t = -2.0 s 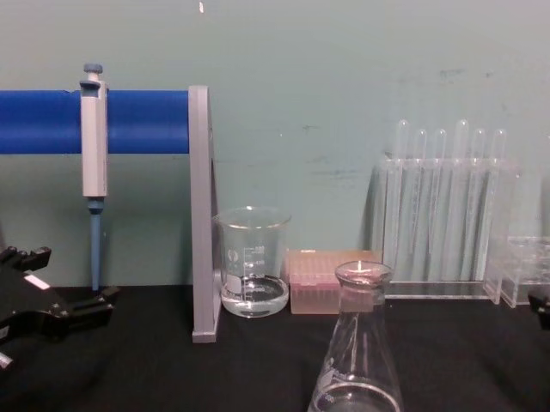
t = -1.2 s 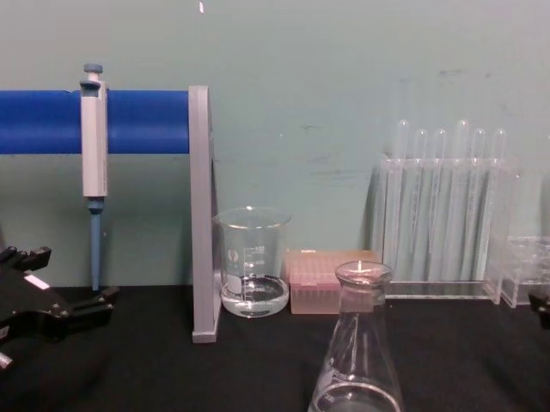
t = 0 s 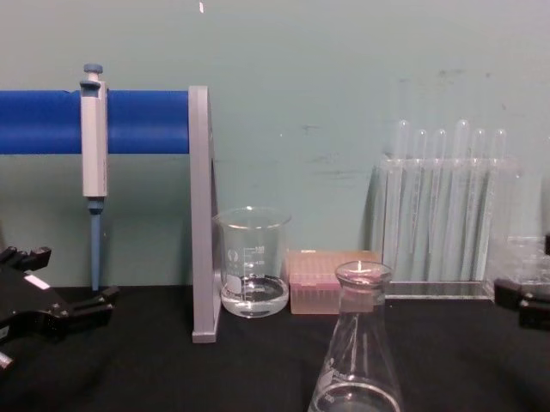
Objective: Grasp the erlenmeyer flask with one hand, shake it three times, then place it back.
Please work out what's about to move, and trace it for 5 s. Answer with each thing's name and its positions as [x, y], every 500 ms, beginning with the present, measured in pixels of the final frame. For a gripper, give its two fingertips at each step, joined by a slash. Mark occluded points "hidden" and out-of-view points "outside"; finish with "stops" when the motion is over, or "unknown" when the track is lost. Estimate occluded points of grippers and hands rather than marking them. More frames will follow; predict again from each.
robot's right gripper: [500, 287]/outside [458, 306]/[499, 255] [416, 323]/[451, 271] [386, 325]/[419, 277] [359, 315]/[392, 273] [343, 312]/[375, 275] [338, 317]/[371, 279] [333, 322]/[365, 283] [333, 322]/[365, 283] [333, 320]/[364, 284] [340, 310]/[356, 291]

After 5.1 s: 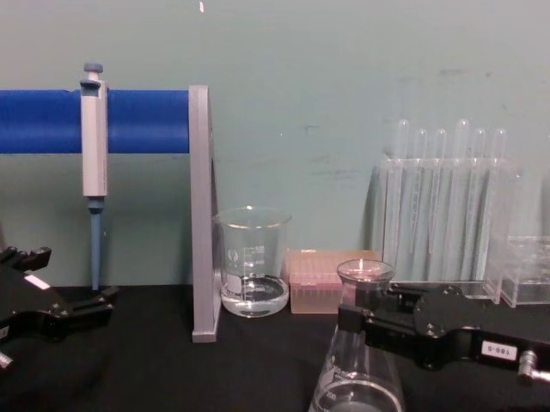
glass erlenmeyer flask: [358, 360] [364, 335] [370, 309] [411, 222] [463, 177] [469, 183] [436, 183] [403, 184] [370, 185] [430, 183] [491, 182]
robot's right gripper: [341, 310]/[356, 292] [341, 310]/[356, 292] [356, 253]/[373, 240] [405, 143]/[429, 137] [456, 119]/[487, 114] [463, 123]/[494, 119] [405, 128]/[433, 121] [327, 131]/[352, 118] [360, 124]/[386, 113] [469, 119]/[499, 109] [504, 125]/[536, 116]

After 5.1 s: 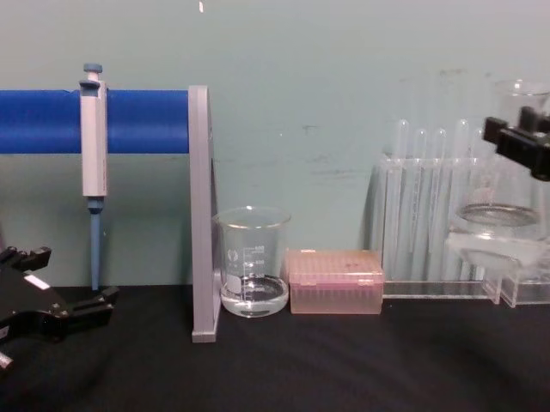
glass erlenmeyer flask: [504, 182] [424, 177] [352, 177] [435, 176] [518, 174] [505, 173] [430, 176] [390, 183] [384, 206] [379, 257] [376, 297]
robot's right gripper: [490, 125]/[521, 115] [385, 116]/[412, 105] [338, 113]/[364, 101] [404, 110]/[431, 100] [519, 111]/[548, 104] [504, 116]/[535, 109] [406, 116]/[433, 107] [379, 123]/[405, 113] [372, 145]/[395, 134] [367, 197]/[387, 183] [361, 244]/[378, 227]

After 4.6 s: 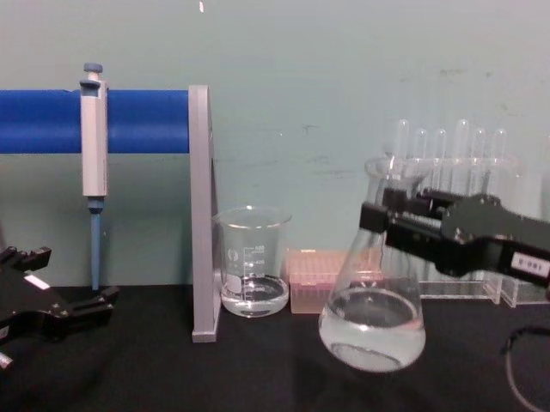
glass erlenmeyer flask: [378, 269] [375, 304] [373, 326] [371, 343] [371, 354] [372, 361] [372, 366] stops
robot's right gripper: [365, 212]/[385, 197] [360, 250]/[377, 232] [357, 271]/[373, 252] [353, 287]/[369, 269] [352, 300]/[368, 281] [353, 309]/[368, 290] [353, 314]/[368, 295] [351, 314]/[366, 295] [351, 314]/[367, 295] [345, 321]/[372, 288] [343, 327]/[376, 285]

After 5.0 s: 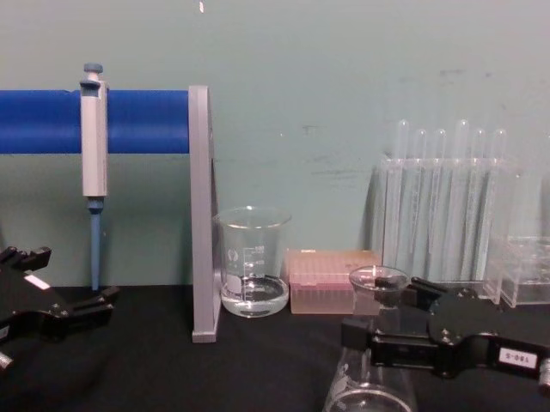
robot's right gripper: [343, 327]/[376, 285] [343, 327]/[376, 285] [350, 340]/[382, 296] [399, 361]/[426, 312] [467, 309]/[504, 268] [454, 232]/[514, 211] [458, 285]/[518, 270] [453, 295]/[512, 280] stops

